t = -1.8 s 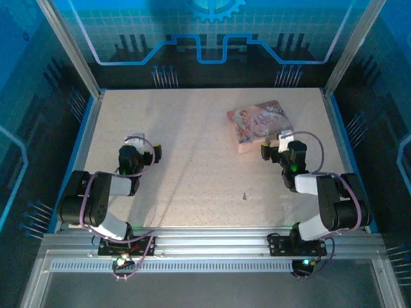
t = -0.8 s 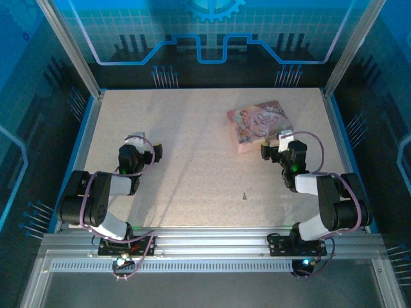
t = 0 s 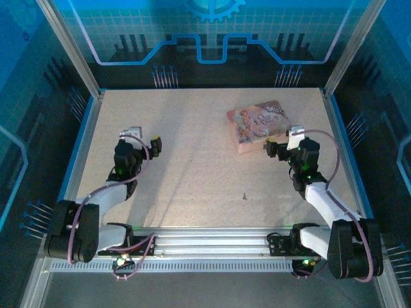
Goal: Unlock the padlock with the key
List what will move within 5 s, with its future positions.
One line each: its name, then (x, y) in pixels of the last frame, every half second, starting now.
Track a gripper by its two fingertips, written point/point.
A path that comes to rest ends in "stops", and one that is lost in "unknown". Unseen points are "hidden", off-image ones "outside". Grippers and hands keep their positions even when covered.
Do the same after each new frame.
pink illustrated tin box: (260, 126) (260, 126) (260, 126) (259, 127) (250, 130) (240, 135) (234, 137) (228, 139) (223, 141) stops
small blue padlock: (267, 144) (267, 144) (266, 145) (266, 145) (255, 148) (240, 154) (232, 156) (226, 158) (219, 160) stops
robot's left gripper: (133, 137)/(155, 137) (157, 134)/(175, 128) (199, 136)/(216, 131) (221, 136)/(235, 132) (224, 136)/(238, 131) (213, 137)/(227, 131) (197, 137)/(211, 130) (191, 136)/(207, 130) (176, 136)/(193, 130) (174, 156)/(190, 151) (178, 173)/(195, 168)
robot's right gripper: (271, 139)/(294, 137) (276, 121)/(295, 124) (277, 120)/(293, 126) (272, 116)/(285, 120) (267, 123)/(279, 126) (258, 133)/(270, 136) (241, 146)/(253, 147) (241, 144)/(256, 144) (247, 152)/(265, 151) (241, 180)/(259, 178) (241, 197)/(259, 194)

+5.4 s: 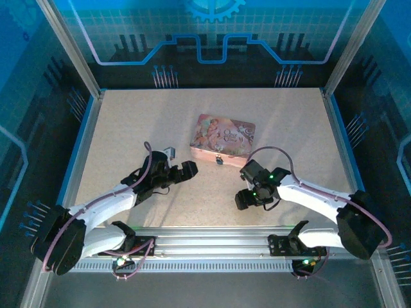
small metal key: hidden hidden hidden hidden hidden hidden (223, 175) (215, 165) stops
robot's left gripper: (180, 174)/(196, 168) (180, 175)/(196, 169) (180, 175)/(196, 169) (180, 175)/(196, 169) (180, 175)/(196, 169) (181, 172)/(196, 164) (193, 169)/(202, 159) (205, 168)/(211, 160) (209, 167)/(213, 163) (211, 164)/(211, 164) (211, 161)/(211, 161)
robot's right gripper: (241, 204)/(257, 200) (241, 200)/(251, 197) (241, 199)/(248, 197) (244, 198)/(248, 197) (246, 196)/(246, 196) (238, 189)/(239, 189) (225, 173)/(225, 173) (218, 168)/(219, 168) (215, 169)/(215, 168) (214, 169)/(214, 169) (219, 164)/(222, 162)

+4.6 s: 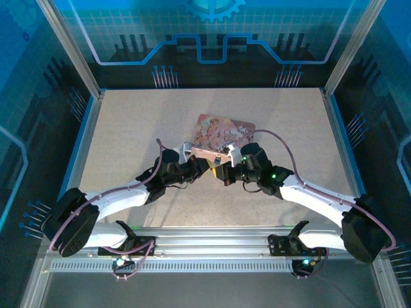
robot's left gripper: (211, 164)/(211, 164) (211, 160)/(211, 160) (211, 159)/(211, 159) (211, 159)/(211, 159) (211, 159)/(211, 159) (210, 159)/(212, 159) (197, 161)/(207, 160) (194, 167)/(208, 166) (201, 166)/(215, 166) (204, 164)/(217, 165) (204, 165)/(218, 165)
robot's right gripper: (214, 170)/(214, 170) (219, 164)/(223, 161) (214, 169)/(216, 166) (212, 169)/(214, 167) (211, 166)/(212, 165) (212, 166)/(212, 166) (223, 164)/(223, 164) (236, 154)/(236, 154) (238, 143)/(238, 144) (237, 146)/(238, 146) (234, 149)/(234, 149)

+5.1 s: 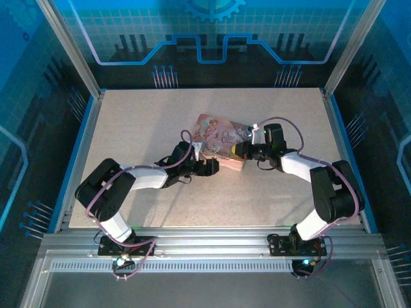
robot's left gripper: (205, 165)/(218, 165) (204, 162)/(216, 164) (207, 162)/(217, 164) (210, 162)/(218, 164) (211, 163)/(218, 164) (212, 163)/(217, 163) (213, 162)/(217, 163) (214, 164)/(216, 164) (215, 164)/(218, 163) (216, 166)/(218, 165) (214, 170)/(216, 168)
robot's right gripper: (233, 150)/(233, 150) (232, 150)/(232, 150) (231, 150)/(232, 150) (230, 151)/(231, 151) (229, 151)/(230, 151) (229, 152)/(229, 152) (227, 153)/(228, 153) (232, 158)/(233, 158) (232, 177)/(232, 177) (229, 175)/(230, 175) (227, 174)/(227, 174)

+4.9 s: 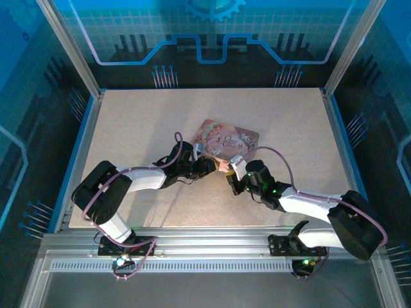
pink illustrated tin box: (225, 147) (224, 147) (222, 146) (220, 145) (220, 145) (219, 143) stops
robot's right gripper: (227, 174)/(227, 174) (225, 175)/(225, 175) (223, 175)/(224, 175) (224, 172)/(224, 172) (223, 171)/(223, 171) (222, 170)/(222, 170) (220, 169)/(220, 169) (220, 169)/(220, 169) (222, 167)/(222, 167) stops

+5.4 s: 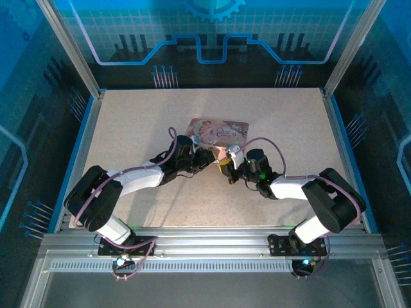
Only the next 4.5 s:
robot's left gripper: (213, 161)/(215, 159) (218, 165)/(220, 164) (219, 166)/(221, 165) (200, 160)/(209, 155) (183, 159)/(200, 157) (180, 159)/(198, 160) (180, 159)/(197, 161) (184, 159)/(199, 161) (186, 157)/(200, 158) (195, 164)/(207, 166)
robot's right gripper: (220, 164)/(220, 164) (222, 156)/(223, 156) (223, 151)/(223, 150) (223, 145)/(224, 145) (218, 135)/(218, 135) (217, 139)/(217, 139) (216, 145)/(216, 145) (215, 150)/(215, 150) (217, 151)/(217, 151) (223, 149)/(223, 149)

